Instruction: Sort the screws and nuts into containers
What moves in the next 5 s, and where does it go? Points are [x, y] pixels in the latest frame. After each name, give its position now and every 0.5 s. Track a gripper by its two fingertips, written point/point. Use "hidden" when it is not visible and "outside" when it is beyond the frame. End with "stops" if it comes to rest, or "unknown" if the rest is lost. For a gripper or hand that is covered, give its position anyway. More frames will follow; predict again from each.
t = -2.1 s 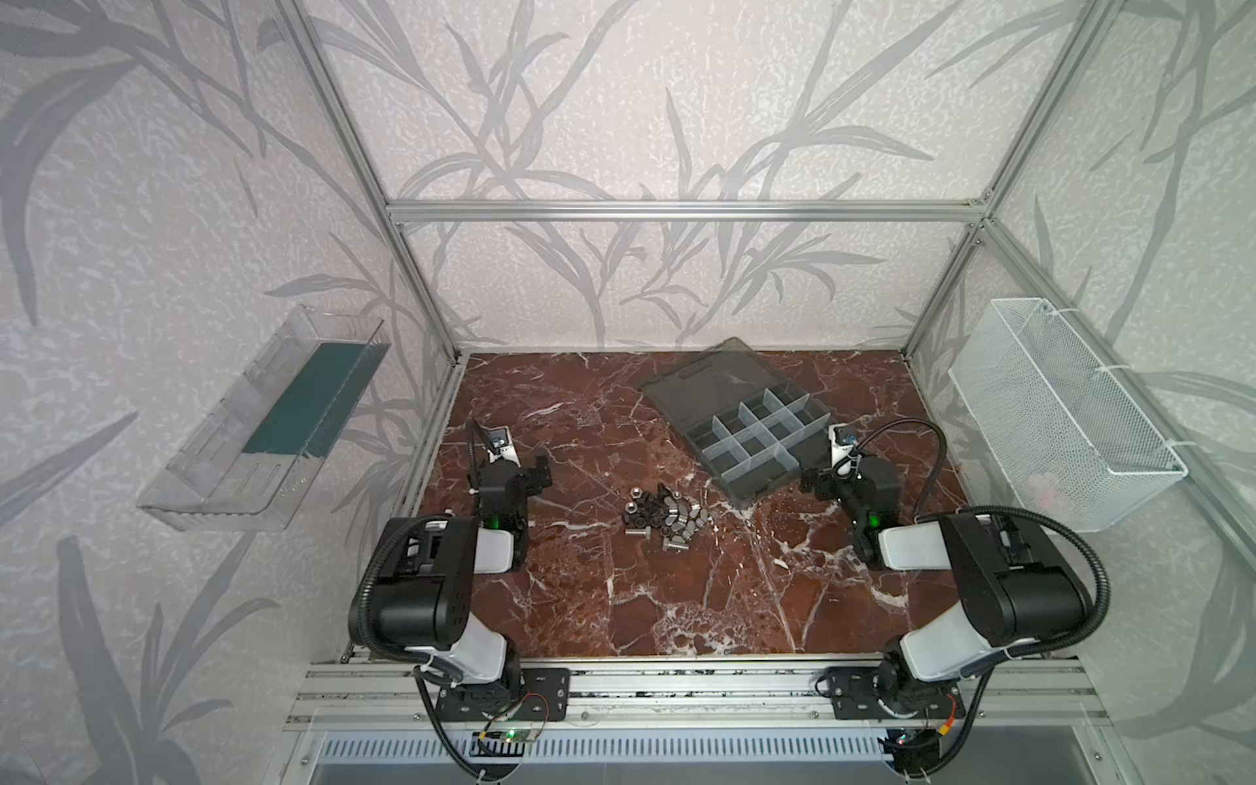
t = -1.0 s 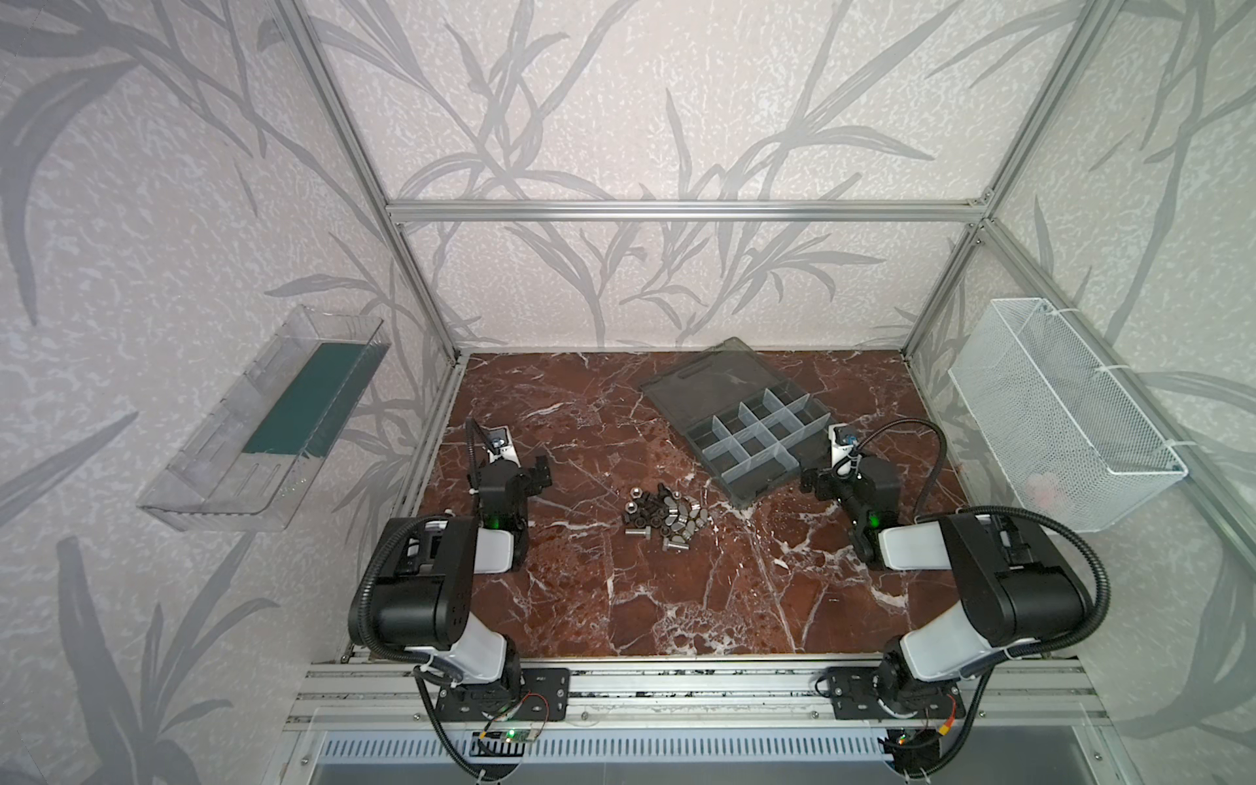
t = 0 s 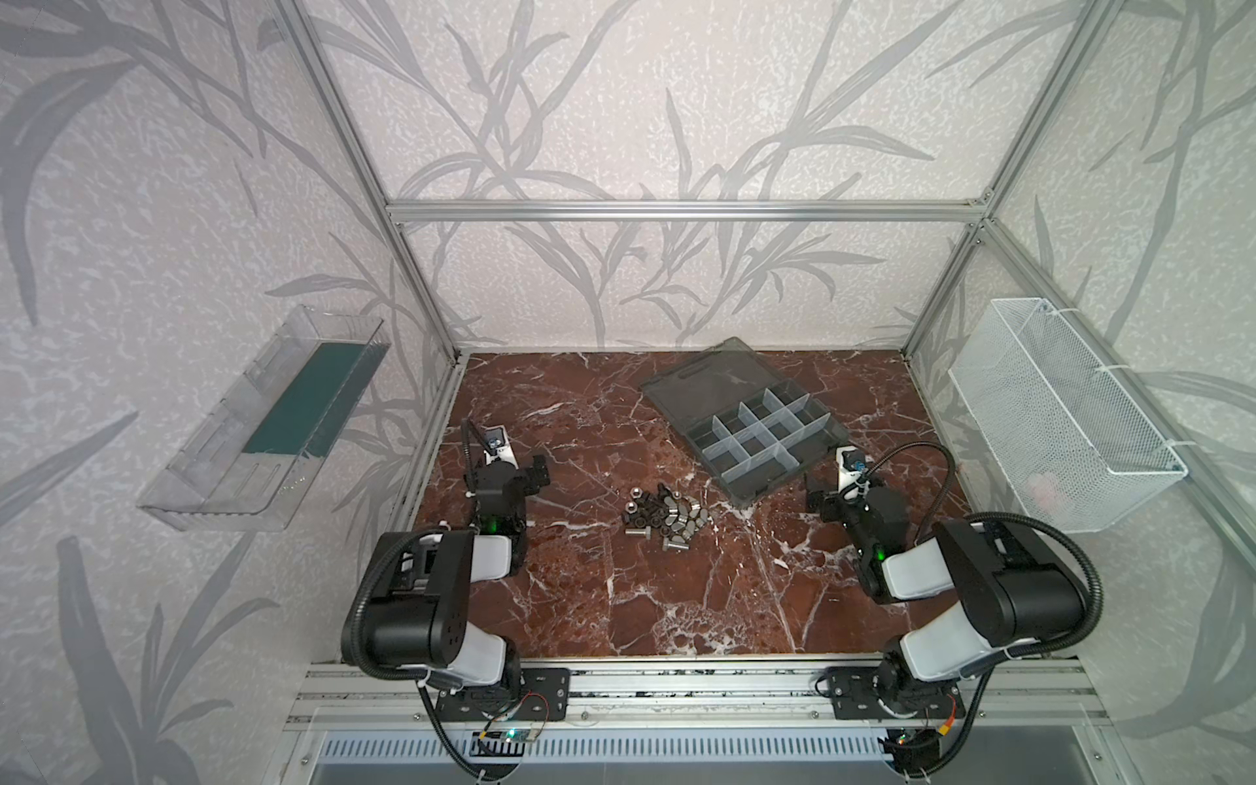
left gripper: [542, 457]/[547, 481] [538, 442]/[546, 465] [554, 427]/[564, 453] [563, 431]/[575, 454] stops
right gripper: [809, 485]/[807, 510] [822, 444]/[820, 473] [747, 470]/[756, 499] [691, 507]/[707, 534] [682, 496]/[693, 528] [678, 498]/[687, 529] [668, 506]/[678, 535] [667, 514]/[680, 540] [670, 520]/[684, 543] [674, 525]/[687, 544] [678, 528]/[689, 544]

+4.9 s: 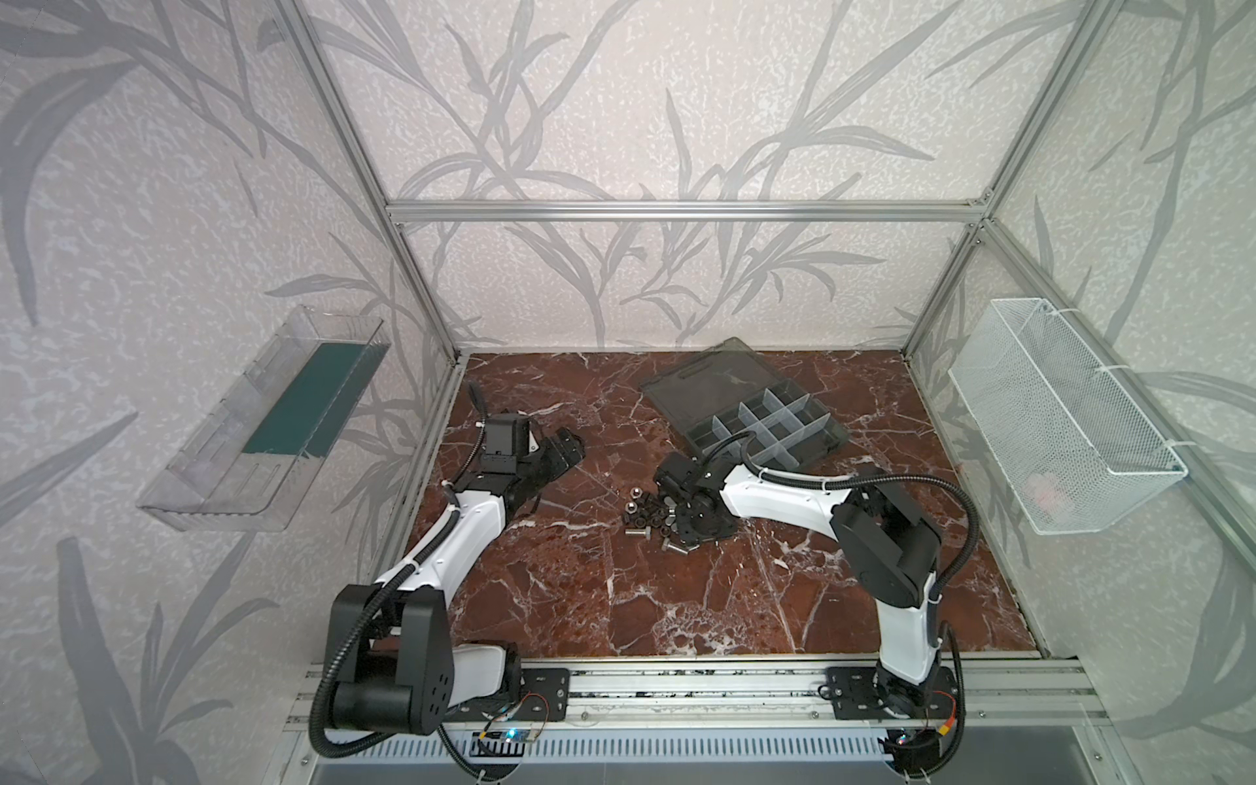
silver bolt: [687, 532] [687, 532] [687, 532] [687, 532] [717, 468] [728, 448] [727, 458] [726, 463] hidden hidden hidden
right gripper: [677, 528]/[689, 544] [681, 528]/[691, 544] [681, 528]/[691, 542] [681, 528]/[691, 542] [712, 464]/[721, 475] [725, 444]/[732, 454] [722, 450]/[731, 460] [716, 463]/[726, 473] [704, 486]/[715, 497] [693, 509]/[705, 522] [689, 519]/[701, 532]

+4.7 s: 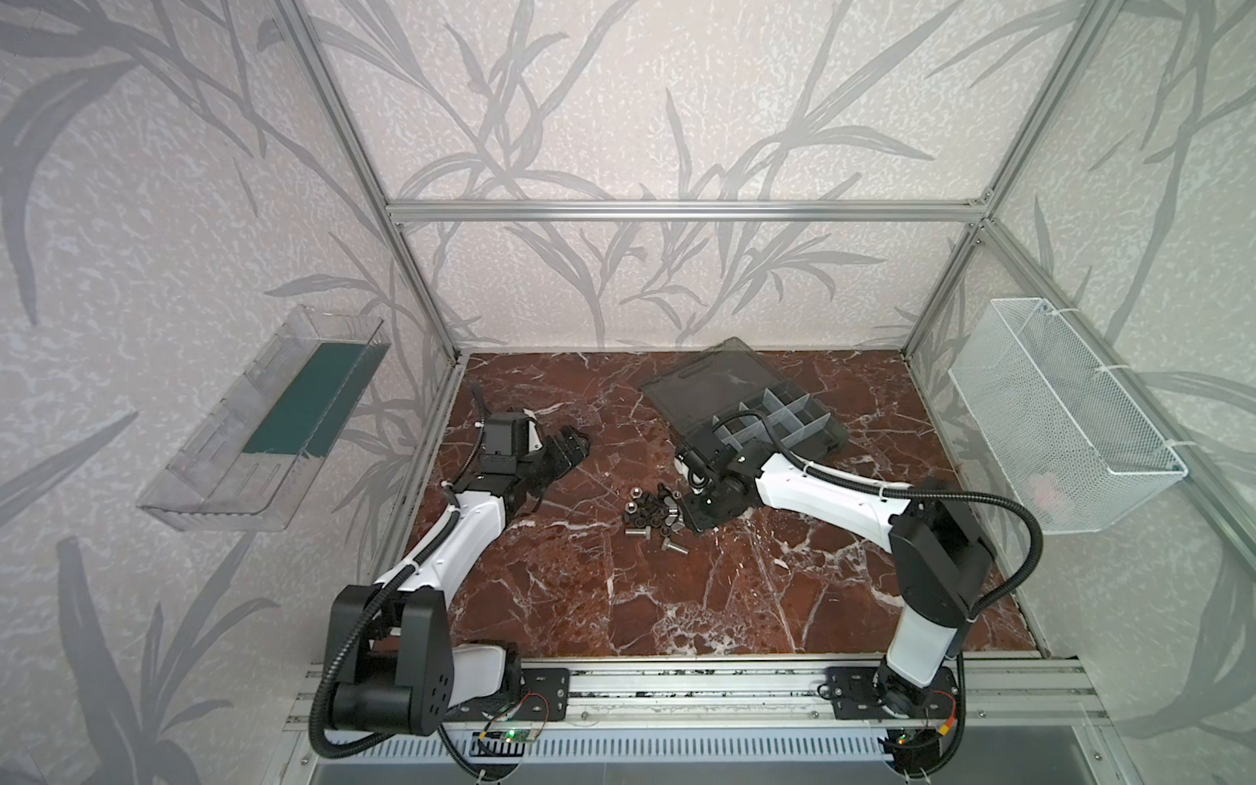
silver bolt: hidden hidden [701, 522] [701, 522] [703, 509] [718, 469] [730, 451] hidden hidden hidden hidden
right gripper: [689, 518]/[701, 532] [689, 519]/[701, 532] [689, 520]/[701, 532] [691, 520]/[702, 531] [698, 506]/[707, 516] [714, 465]/[722, 475] [723, 452]/[732, 462] [710, 472]/[719, 484] [696, 492]/[707, 506] [685, 508]/[697, 524] [685, 508]/[697, 524]

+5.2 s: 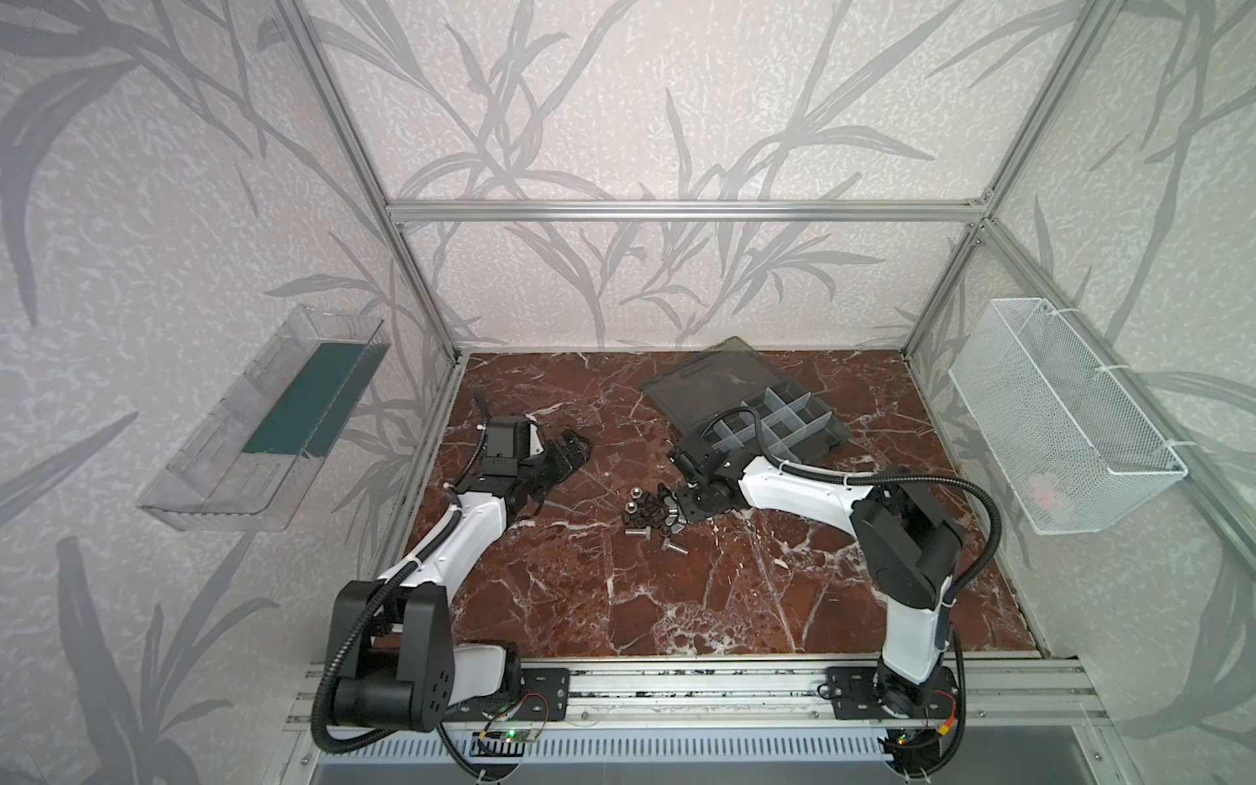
silver bolt: [695, 510] [695, 510] [695, 510] [708, 494] [736, 447] [734, 453] [727, 462] hidden hidden [726, 463] [726, 463]
right gripper: [685, 508]/[697, 524] [687, 508]/[697, 520] [689, 506]/[699, 516] [703, 490]/[711, 500] [732, 443]/[740, 453] [730, 449]/[738, 459] [726, 450]/[737, 462] [699, 490]/[713, 505] [679, 511]/[692, 526] [668, 520]/[680, 535] [669, 521]/[681, 537]

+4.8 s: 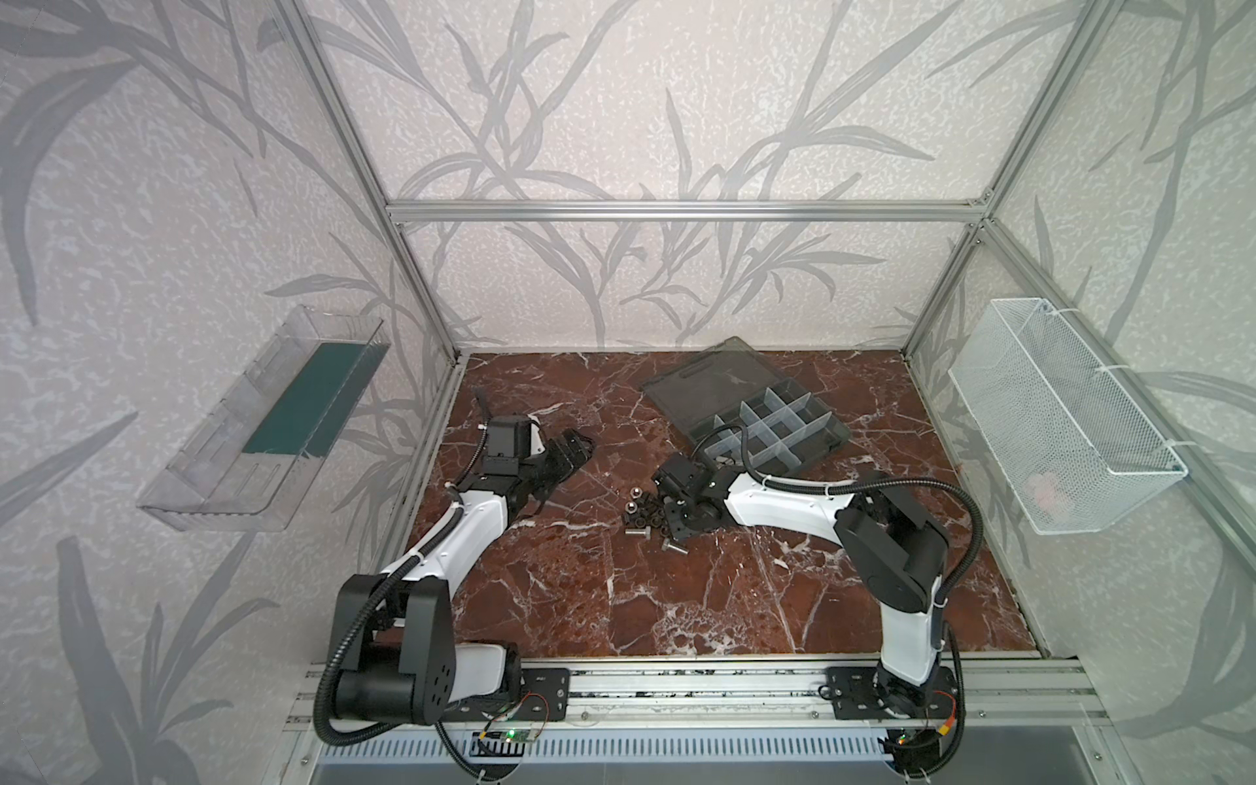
silver bolt: [681, 520] [681, 520] [681, 520] [681, 520] [681, 520] [683, 519] [685, 518] [724, 434] [736, 445] [728, 459] [726, 463]
right gripper: [667, 522]/[679, 538] [673, 521]/[683, 535] [677, 515]/[687, 529] [679, 509]/[690, 522] [679, 510]/[689, 524] [680, 512]/[689, 524] [681, 514]/[689, 524] [720, 430]/[728, 440] [732, 442]/[740, 451] [724, 455]/[732, 465] [720, 457]/[732, 469]

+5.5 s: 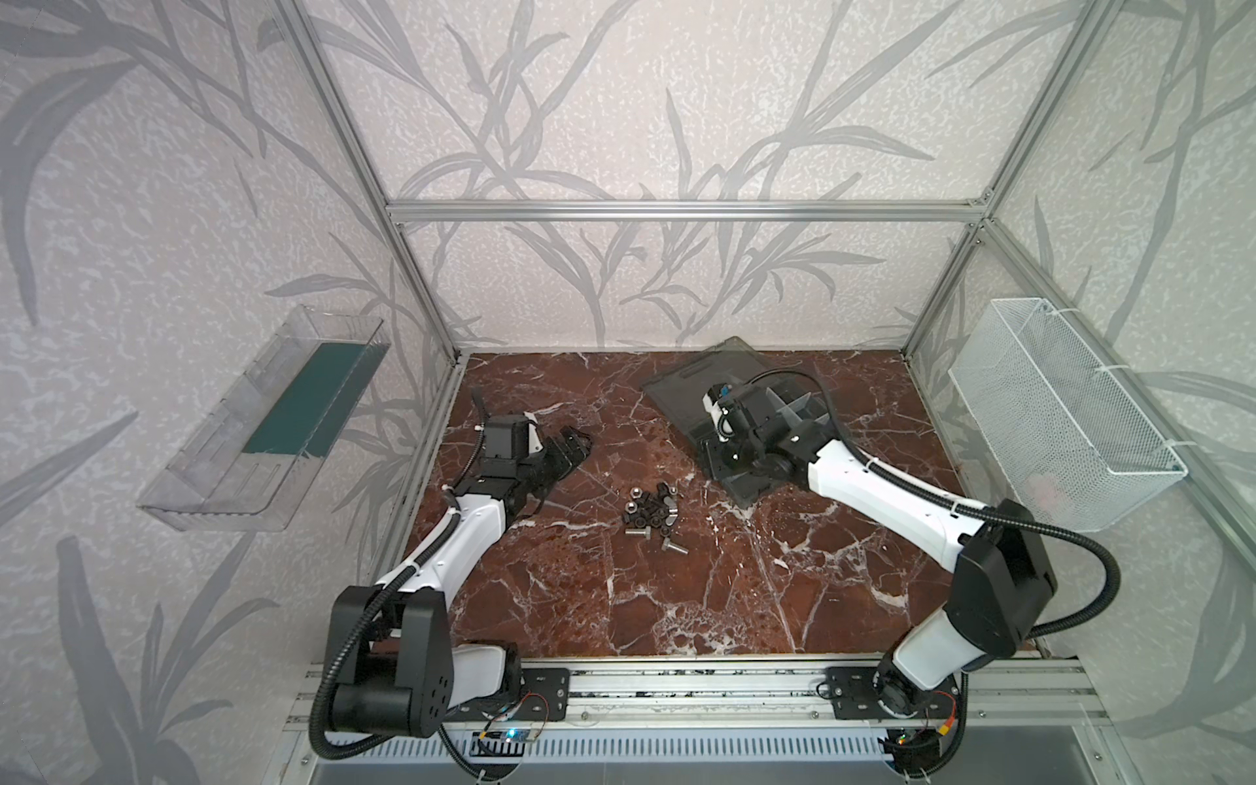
silver bolt: [671, 514] [671, 514] [671, 514] [671, 514] [671, 514] [677, 507] [717, 471] [733, 457] [726, 463] hidden hidden
right gripper: [706, 467]/[718, 481] [682, 492]/[694, 506] [663, 512]/[675, 526] [663, 512]/[675, 526] [664, 512]/[675, 524] [672, 504]/[681, 515] [713, 467]/[721, 478] [730, 452]/[737, 462] [722, 457]/[730, 467] [702, 470]/[713, 481] [681, 483]/[696, 495]

